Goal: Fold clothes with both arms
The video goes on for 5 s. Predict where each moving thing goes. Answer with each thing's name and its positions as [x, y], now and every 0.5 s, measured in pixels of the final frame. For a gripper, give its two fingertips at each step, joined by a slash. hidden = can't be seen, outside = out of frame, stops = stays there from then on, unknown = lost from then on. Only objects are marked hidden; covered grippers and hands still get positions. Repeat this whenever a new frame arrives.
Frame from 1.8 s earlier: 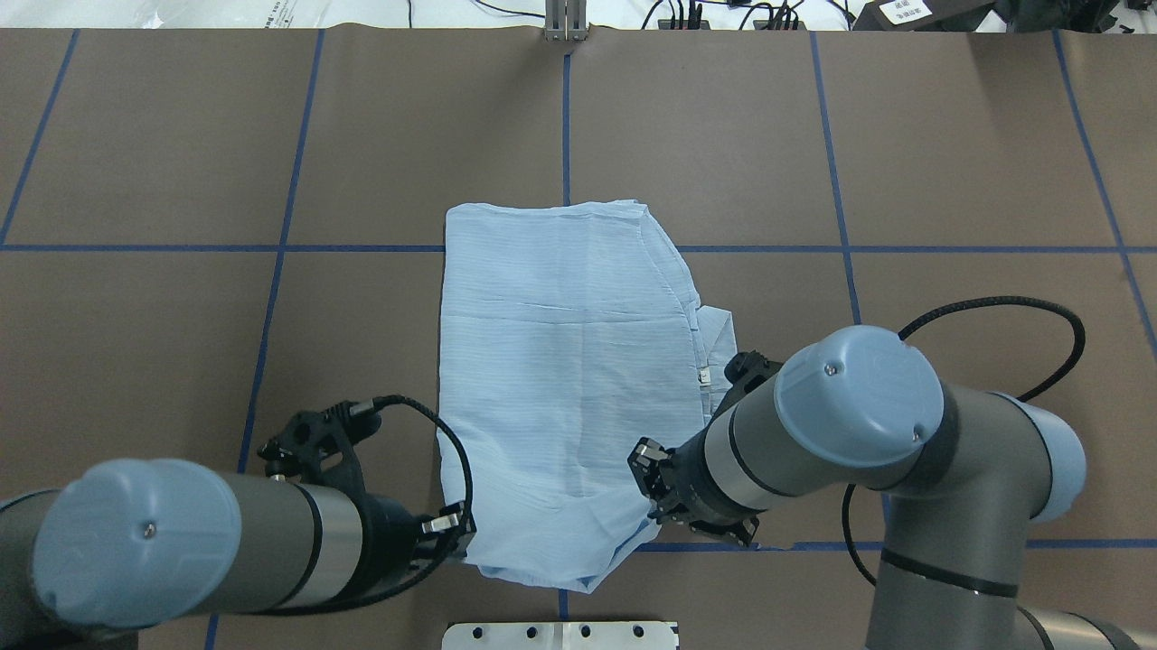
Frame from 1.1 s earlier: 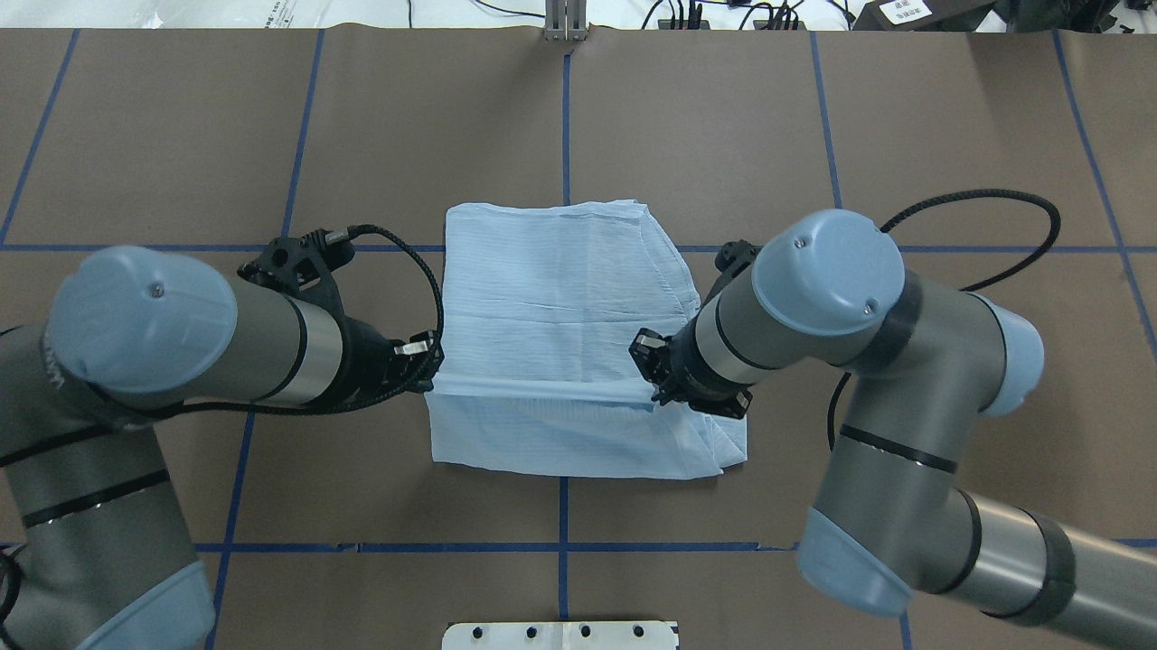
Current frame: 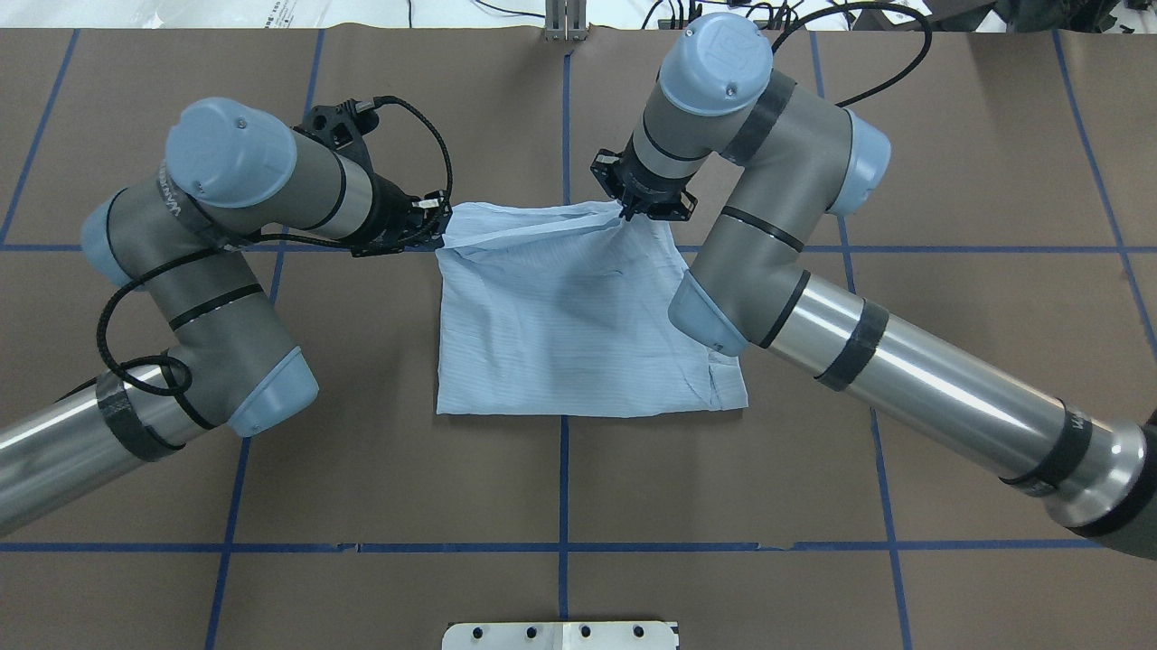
robot's left gripper: [438, 240]/[439, 240] [438, 229]/[438, 229] [436, 221]/[437, 221] [441, 216]/[443, 216] [391, 199]/[436, 176] [297, 192]/[355, 168] [168, 215]/[231, 206] outside/[29, 232] outside outside outside
robot's right gripper: [627, 213]/[628, 213] [606, 193]/[607, 193] [611, 193]/[611, 193] [607, 191]/[608, 192] [596, 164]/[635, 182] [612, 158]/[675, 177] [744, 170]/[809, 164] [928, 185]/[989, 165] [1106, 208]/outside outside outside

